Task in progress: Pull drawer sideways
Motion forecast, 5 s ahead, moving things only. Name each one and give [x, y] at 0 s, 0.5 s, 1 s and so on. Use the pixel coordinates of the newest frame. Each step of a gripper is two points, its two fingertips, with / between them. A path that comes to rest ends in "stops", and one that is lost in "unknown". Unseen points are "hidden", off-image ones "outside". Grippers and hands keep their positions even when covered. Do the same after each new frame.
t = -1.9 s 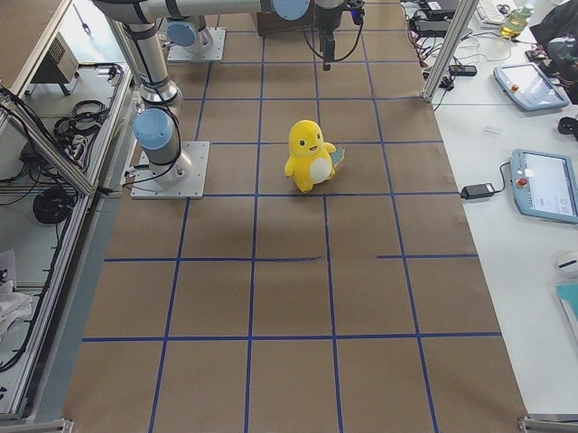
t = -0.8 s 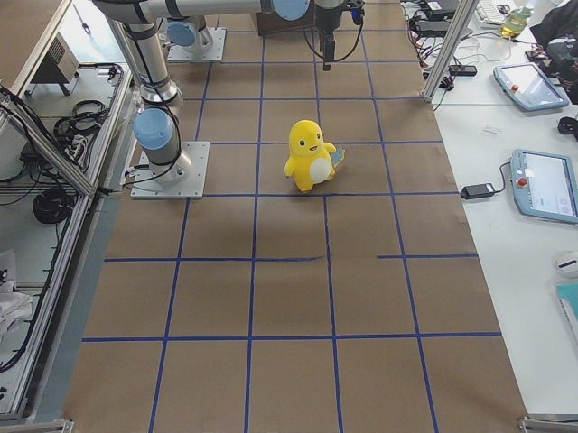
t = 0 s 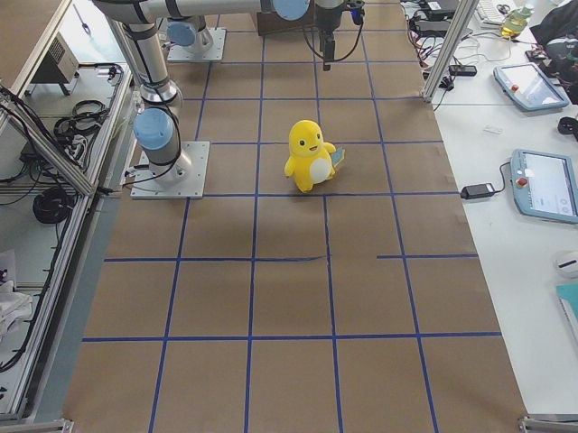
robot's left gripper: outside/[306, 0] outside/[301, 15] outside/[301, 16] outside/[298, 14] outside/[297, 12] outside/[298, 9] outside/[299, 6] stops

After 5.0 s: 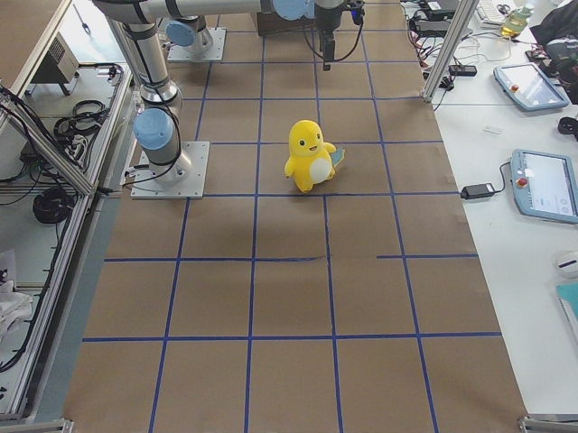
robot's left gripper: outside/[300, 3] outside/[299, 2] outside/[299, 3] outside/[299, 2] outside/[299, 0] outside outside outside/[302, 0] outside/[303, 3] [305, 2]/[304, 7] [307, 4]/[306, 9]

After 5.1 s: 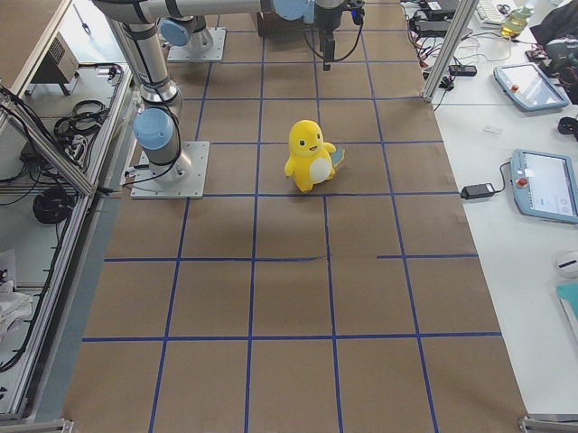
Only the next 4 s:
robot's left gripper: [307, 4]/[306, 10] [307, 6]/[306, 11] [307, 6]/[305, 13] [309, 3]/[306, 17] [314, 18]/[310, 32] [312, 14]/[309, 25] outside outside outside

